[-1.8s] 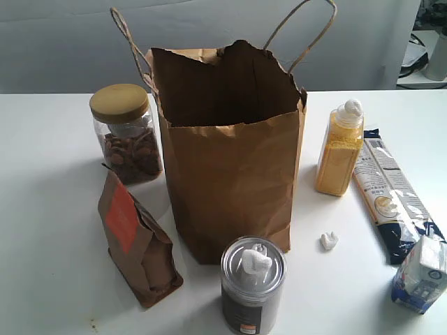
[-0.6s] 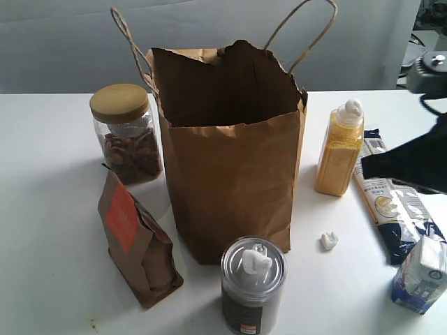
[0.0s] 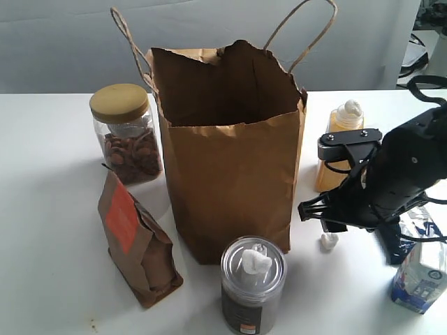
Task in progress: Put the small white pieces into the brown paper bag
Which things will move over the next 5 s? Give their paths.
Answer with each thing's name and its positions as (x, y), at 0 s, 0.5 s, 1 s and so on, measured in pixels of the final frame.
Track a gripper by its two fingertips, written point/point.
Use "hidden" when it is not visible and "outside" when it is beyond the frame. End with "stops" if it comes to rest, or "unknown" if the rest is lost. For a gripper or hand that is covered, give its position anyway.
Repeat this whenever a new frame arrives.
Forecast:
small white piece: (329, 241) (329, 241) (324, 243) (341, 234) hidden (277, 61) hidden hidden hidden hidden hidden
robot's right gripper: (325, 227)/(358, 222) (310, 244)/(341, 239) (318, 240)/(325, 238) (333, 226)/(337, 226) (348, 178)/(353, 177) (295, 52)/(300, 52) (214, 69)/(229, 67) (210, 57)/(235, 53) (241, 120)/(241, 120) (244, 260)/(282, 238) (238, 284)/(276, 260)

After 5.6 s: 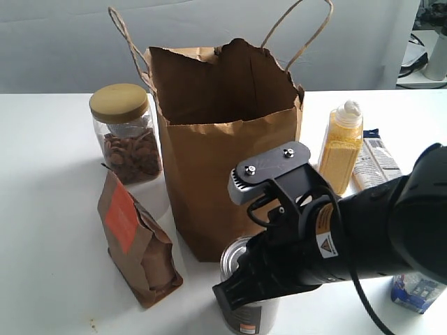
small white piece: hidden (256, 237) (279, 81) hidden hidden hidden hidden hidden hidden hidden hidden
small white piece: (353, 107) (353, 107) hidden hidden hidden (353, 107) (353, 107) (353, 107) (359, 112) (370, 120) (381, 128)
robot's right gripper: (242, 268)/(255, 260) (252, 246)/(256, 243) (273, 79)/(279, 78) (216, 84)/(241, 77) (211, 79)/(243, 71) (342, 70)/(342, 70) (401, 99)/(409, 98) (335, 91)/(370, 87) (332, 101)/(364, 95) (353, 106)/(357, 105) (374, 117)/(377, 117)

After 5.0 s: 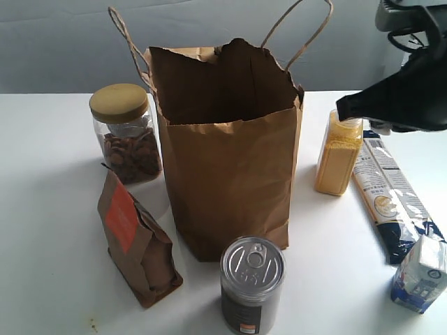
small white piece: (381, 128) (356, 94) (275, 58) hidden hidden hidden hidden hidden hidden hidden hidden
robot's right gripper: (374, 117)/(377, 117) (351, 76)/(354, 76) (267, 45)/(270, 44) (216, 64)/(252, 57) (251, 43)/(275, 42) (367, 63)/(367, 63) outside outside outside outside outside

